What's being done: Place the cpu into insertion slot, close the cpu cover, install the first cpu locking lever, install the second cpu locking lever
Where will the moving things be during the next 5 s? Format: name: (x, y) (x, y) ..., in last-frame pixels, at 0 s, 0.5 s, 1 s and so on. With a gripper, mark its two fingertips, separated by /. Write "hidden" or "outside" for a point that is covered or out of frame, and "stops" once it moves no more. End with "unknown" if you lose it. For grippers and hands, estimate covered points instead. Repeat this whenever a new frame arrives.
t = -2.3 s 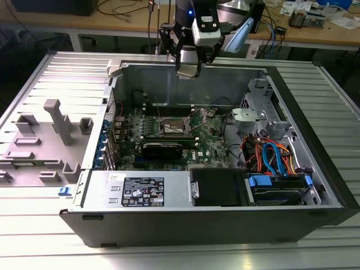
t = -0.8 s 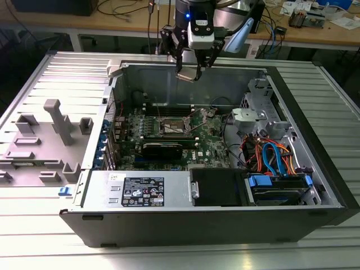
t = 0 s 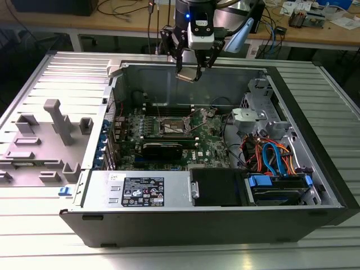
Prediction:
silver square CPU chip: (187, 74) (187, 74) (187, 75) (187, 75) (187, 76) (187, 77) (187, 78) (187, 80) stops
gripper: (197, 77)/(180, 72) (197, 77)/(180, 72) (197, 77)/(180, 72) (197, 78)/(181, 72) (197, 79)/(181, 73) (197, 81)/(182, 73) (197, 82)/(182, 74) (196, 84)/(183, 75) (196, 86)/(184, 77) stops

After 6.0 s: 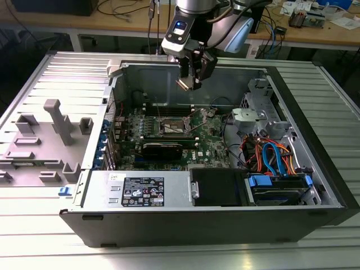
silver square CPU chip: (187, 83) (188, 83) (188, 84) (188, 85) (188, 86) (188, 88) (188, 89) (188, 91) stops
gripper: (195, 88)/(185, 78) (195, 88)/(185, 79) (194, 90)/(186, 79) (194, 91)/(187, 80) (193, 92)/(188, 81) (192, 94)/(188, 83) (190, 95)/(187, 84) (189, 97)/(187, 86) stops

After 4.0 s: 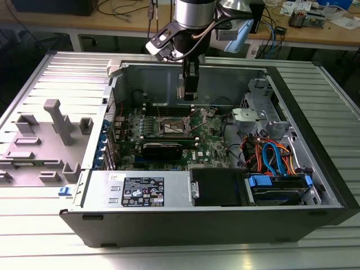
silver square CPU chip: (187, 92) (187, 93) (187, 93) (187, 93) (187, 93) (186, 94) (184, 96) (181, 99) (178, 109) (177, 115) (176, 117)
gripper: (188, 99)/(187, 88) (188, 99)/(187, 88) (188, 99)/(188, 88) (188, 99)/(188, 88) (188, 100)/(188, 88) (187, 101)/(186, 90) (186, 102)/(185, 91) (183, 104)/(182, 93) (179, 118)/(178, 106) (178, 122)/(177, 110) (177, 125)/(176, 113)

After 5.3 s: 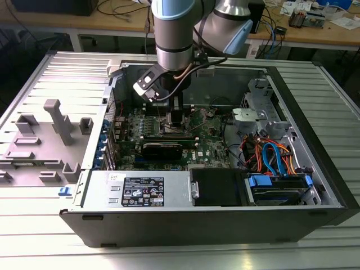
silver square CPU chip: (175, 119) (175, 120) (175, 122) (175, 123) (174, 124) stops
gripper: (176, 125)/(176, 114) (176, 126)/(175, 115) (176, 128)/(175, 117) (176, 129)/(175, 118) (175, 129)/(174, 118) (175, 130)/(174, 119) stops

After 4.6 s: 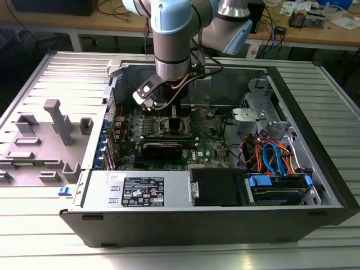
gripper: (174, 132)/(174, 121) (174, 132)/(174, 121) (174, 133)/(174, 120) (174, 133)/(174, 120) (175, 132)/(174, 119) (175, 132)/(174, 119) (175, 130)/(174, 117) (175, 129)/(174, 116) (175, 125)/(174, 121) (174, 122)/(174, 122) (173, 122)/(173, 122)

